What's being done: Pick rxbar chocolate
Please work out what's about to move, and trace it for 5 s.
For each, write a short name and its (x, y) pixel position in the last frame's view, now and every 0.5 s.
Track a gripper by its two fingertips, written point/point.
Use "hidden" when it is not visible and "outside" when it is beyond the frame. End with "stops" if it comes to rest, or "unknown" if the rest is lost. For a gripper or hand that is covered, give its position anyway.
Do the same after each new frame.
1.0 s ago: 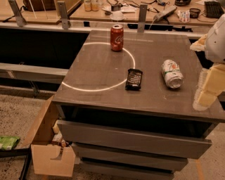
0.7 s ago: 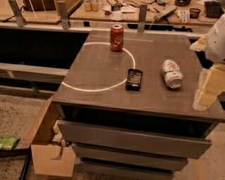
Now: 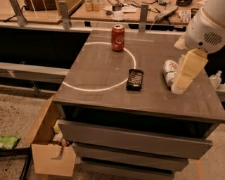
robot gripper: (177, 92)/(175, 46) (162, 83)/(174, 48) (156, 80)/(173, 49) (147, 75)/(171, 56) (134, 70)/(169, 60) (122, 66)/(166, 63) (115, 67)/(165, 64) (115, 70)/(163, 71) (113, 72)/(160, 75) (118, 78)/(155, 77) (123, 79)/(151, 78)

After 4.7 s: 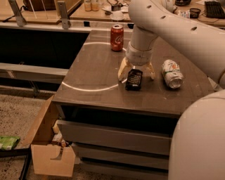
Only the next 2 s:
black rxbar chocolate bar: (134, 79) (136, 80) (138, 80) (140, 75) (144, 58)
robot gripper: (120, 80)/(153, 78) (125, 79)/(149, 78) (130, 78)/(145, 77) (132, 72)/(147, 72) (137, 54)/(151, 54)

